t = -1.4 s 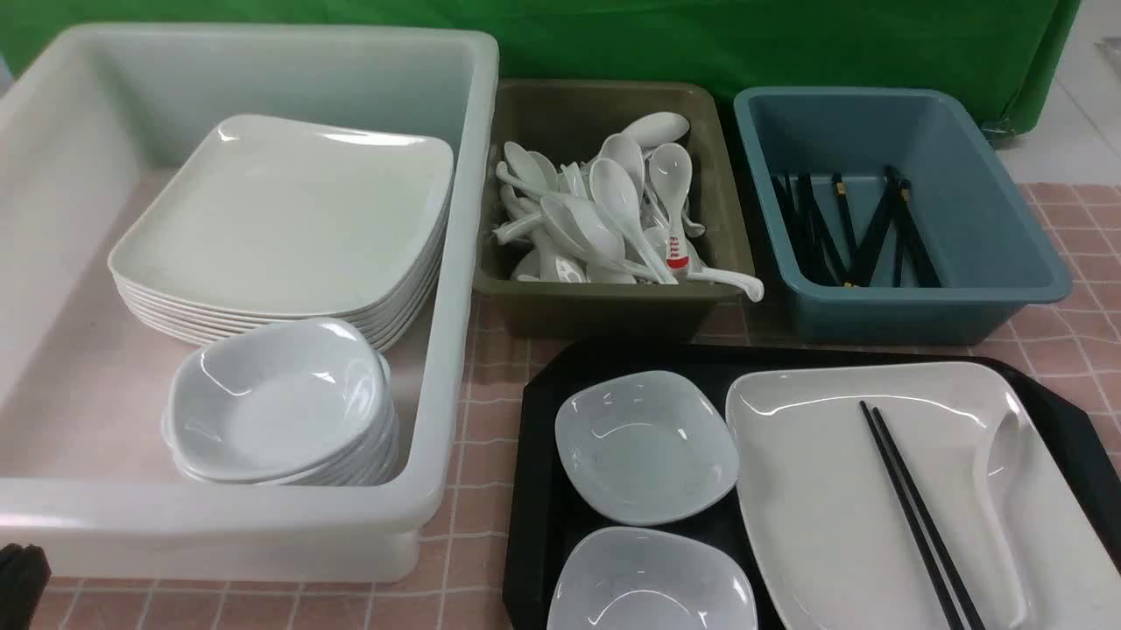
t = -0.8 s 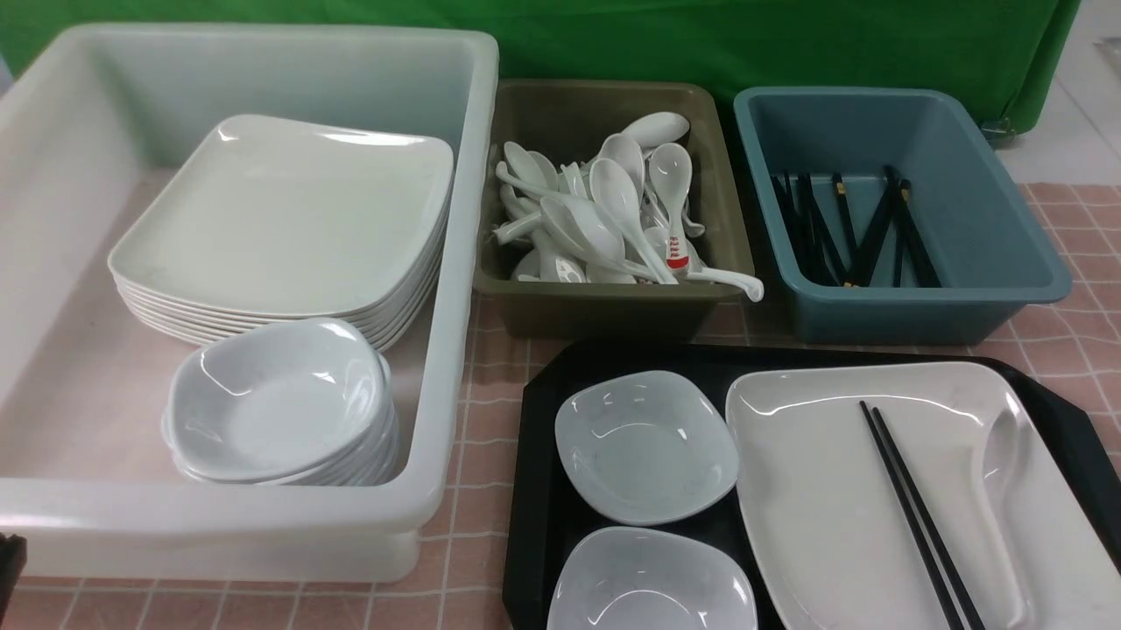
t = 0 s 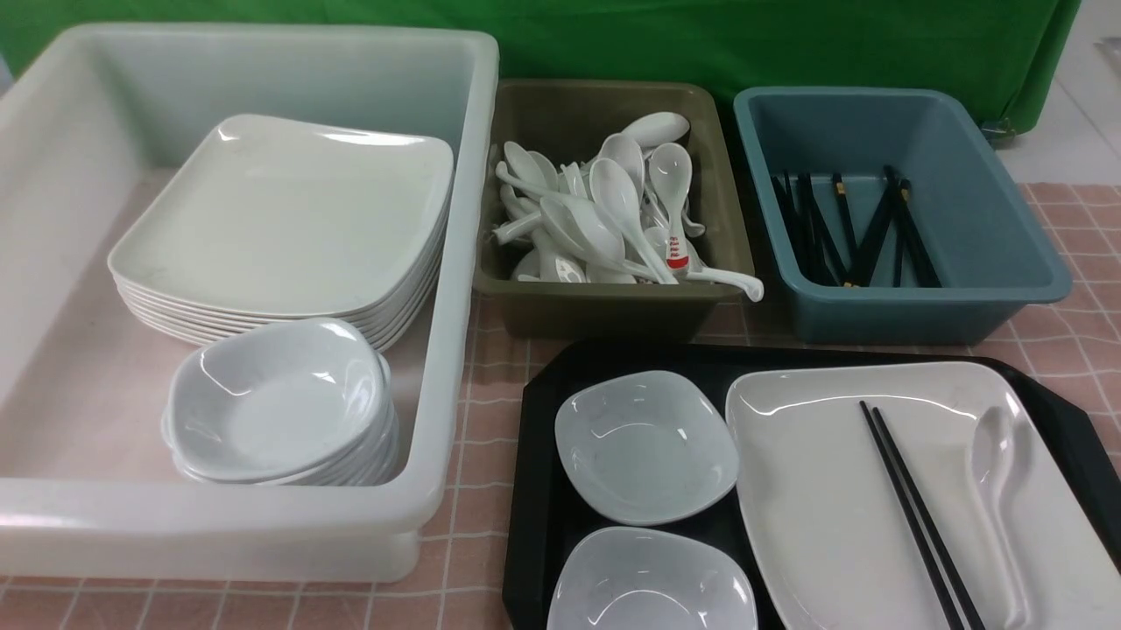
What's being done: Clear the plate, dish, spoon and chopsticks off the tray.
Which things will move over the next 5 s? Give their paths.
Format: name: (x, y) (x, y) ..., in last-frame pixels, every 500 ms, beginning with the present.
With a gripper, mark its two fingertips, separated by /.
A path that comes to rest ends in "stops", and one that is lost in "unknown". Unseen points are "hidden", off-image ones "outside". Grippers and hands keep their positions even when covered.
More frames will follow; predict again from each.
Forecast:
white soup spoon: (998, 508) (998, 508) (998, 508) (998, 508) (1001, 508) (981, 416) (753, 140) (643, 201) (645, 201) hidden (645, 201)
left gripper: outside outside outside (641, 437)/(620, 479) (757, 467)/(736, 499) (793, 388)/(774, 416) (554, 140)/(534, 175) (526, 182)/(499, 231) (778, 446)/(748, 479) (855, 574)/(820, 606) (855, 589)/(820, 617)
right gripper: outside outside outside outside outside (964, 440)/(1004, 440) (732, 170)/(764, 168) (634, 147)/(694, 151) (864, 161)/(905, 150) (941, 583)/(1021, 567) (950, 594)/(975, 587)

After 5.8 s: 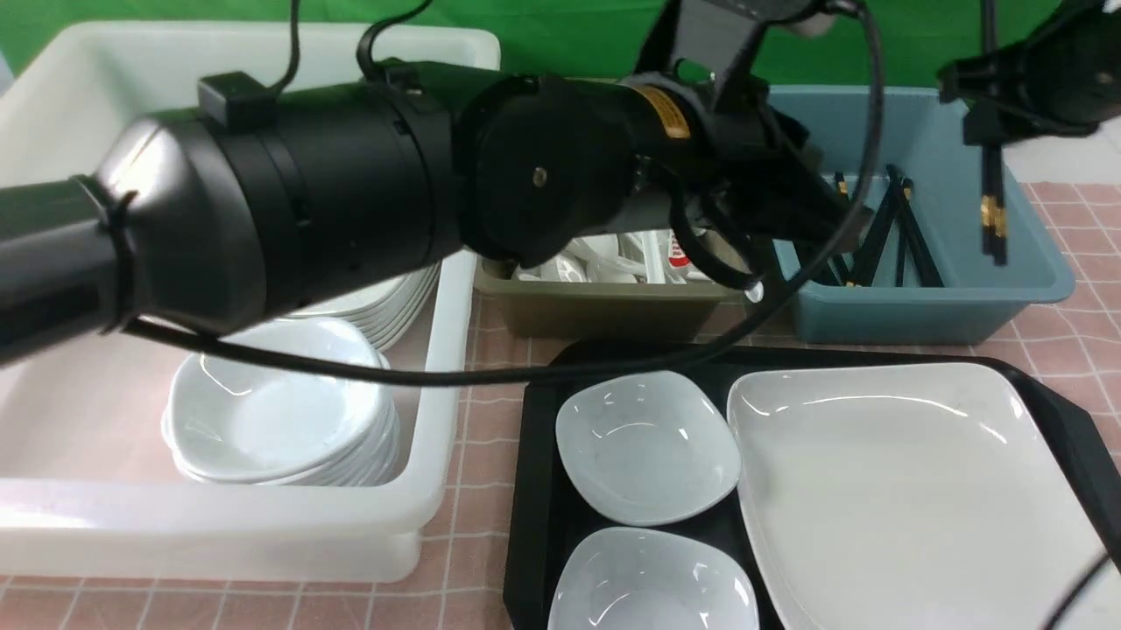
pair of black chopsticks: (991, 119) (893, 219) (879, 227) (879, 227) (879, 227) (879, 227) (879, 227) (879, 227) hidden hidden (879, 227)
small white dish: (652, 604) (652, 604) (652, 604) (652, 604) (652, 604) (634, 523) (612, 423) (236, 312) (239, 376) (262, 388) (275, 394)
left gripper: (871, 217)/(851, 248) (783, 324)/(765, 352) (701, 490)/(673, 520) (680, 542)/(652, 565) (684, 569)/(631, 599) (643, 465)/(586, 503) (590, 328)/(536, 376) (154, 206)/(152, 303) (122, 233)/(147, 322) (414, 372)/(385, 401) (703, 531)/(623, 499)
right gripper: (974, 140)/(1004, 137) (879, 193)/(921, 193) (946, 154)/(958, 173) (963, 423)/(974, 460) (963, 425)/(974, 463) (961, 362)/(970, 406) (959, 282)/(966, 335) (724, 324)/(743, 373) (654, 361)/(677, 404) outside outside

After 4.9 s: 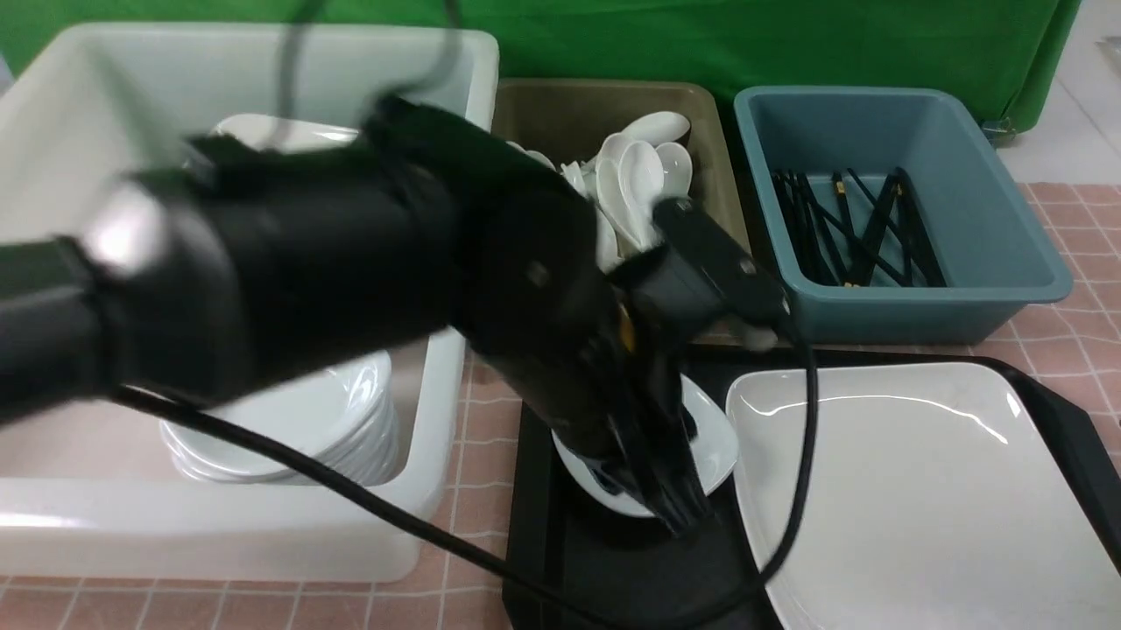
small white dish: (645, 439) (645, 439) (600, 339) (555, 239) (319, 266) (254, 351) (270, 387) (270, 387) hidden hidden hidden
large white square plate: (920, 513) (920, 513) (920, 513) (920, 513) (920, 513) (920, 513) (920, 513) (920, 513) (921, 514) (926, 519) (888, 484)
left gripper: (706, 516)/(617, 486) (694, 588)/(648, 551) (694, 466)/(632, 442) (694, 343)/(616, 333) (450, 296)/(350, 298) (458, 306)/(391, 325) (609, 263)/(575, 306) (834, 376)/(764, 406) (793, 377)/(751, 411) (818, 381)/(767, 419) (828, 326)/(762, 359)
right gripper: outside outside outside (1028, 224)/(1033, 282) (813, 256)/(824, 312) (792, 275)/(808, 319) (949, 227)/(969, 266) outside outside outside outside

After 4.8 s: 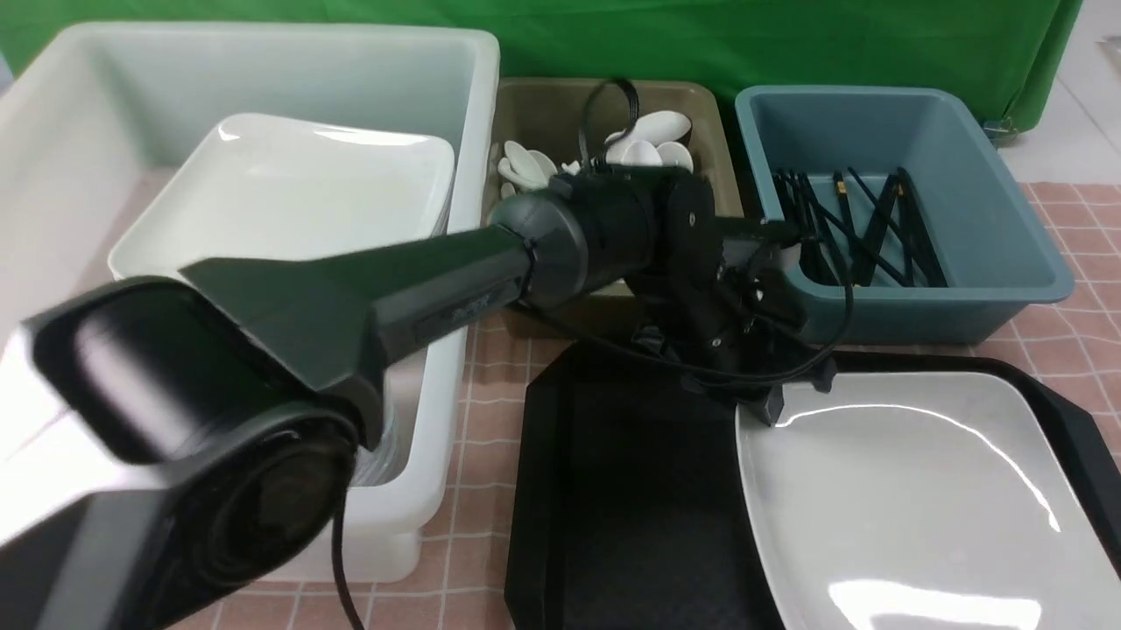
large white square plate: (925, 522) (834, 429) (756, 254) (330, 58) (256, 121) (272, 174) (283, 207) stops
left gripper: (827, 382)/(771, 422) (830, 241)/(750, 266) (719, 55)/(650, 87) outside (84, 44)/(100, 126) (96, 38)/(84, 93) (111, 31)/(65, 52) outside (102, 423)/(133, 469) (107, 422)/(141, 463) (103, 420)/(138, 461)
right gripper: outside outside outside (834, 119)/(849, 161) (674, 70)/(690, 112) outside outside outside outside outside outside

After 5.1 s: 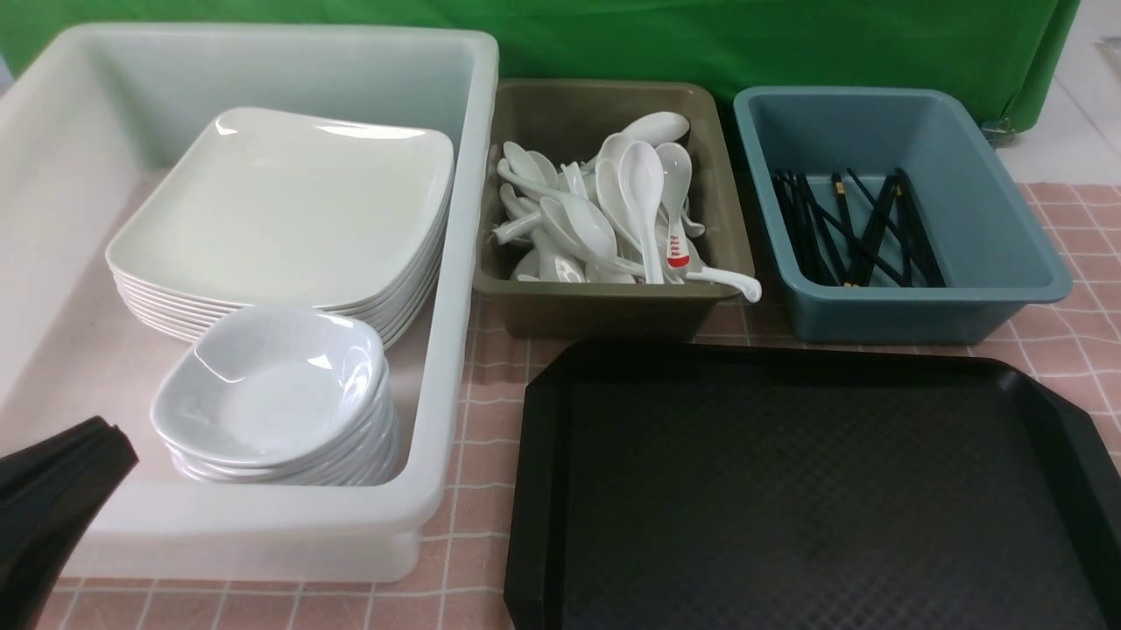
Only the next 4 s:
left gripper: (102, 420)/(137, 460) (42, 479)/(70, 497) (22, 523)/(49, 534) (14, 541)/(40, 549) stops

